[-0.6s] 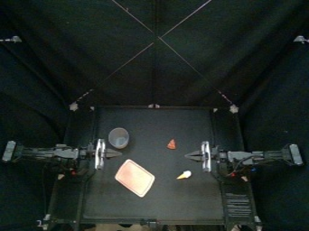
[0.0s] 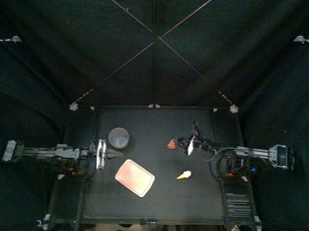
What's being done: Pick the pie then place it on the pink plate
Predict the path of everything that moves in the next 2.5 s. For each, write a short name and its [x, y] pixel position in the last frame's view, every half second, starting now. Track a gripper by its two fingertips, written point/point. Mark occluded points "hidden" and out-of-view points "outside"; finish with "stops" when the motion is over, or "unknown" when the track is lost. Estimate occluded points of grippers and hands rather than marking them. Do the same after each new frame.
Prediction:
right gripper: [177, 145]/[179, 139] [178, 144]/[175, 140] [179, 144]/[172, 140] [178, 146]/[168, 143] [177, 148]/[167, 146] [176, 148]/[166, 146]

